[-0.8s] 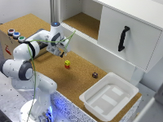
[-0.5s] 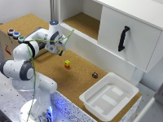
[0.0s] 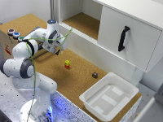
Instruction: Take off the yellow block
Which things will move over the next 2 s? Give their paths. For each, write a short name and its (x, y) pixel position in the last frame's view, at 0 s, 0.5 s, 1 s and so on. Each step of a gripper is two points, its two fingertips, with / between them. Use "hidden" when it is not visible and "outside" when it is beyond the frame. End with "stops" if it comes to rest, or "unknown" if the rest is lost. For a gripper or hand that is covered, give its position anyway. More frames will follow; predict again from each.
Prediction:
gripper: (62, 50)/(55, 46) (60, 51)/(54, 47) (58, 52)/(57, 51) (60, 54)/(59, 54) (63, 58)/(63, 58)

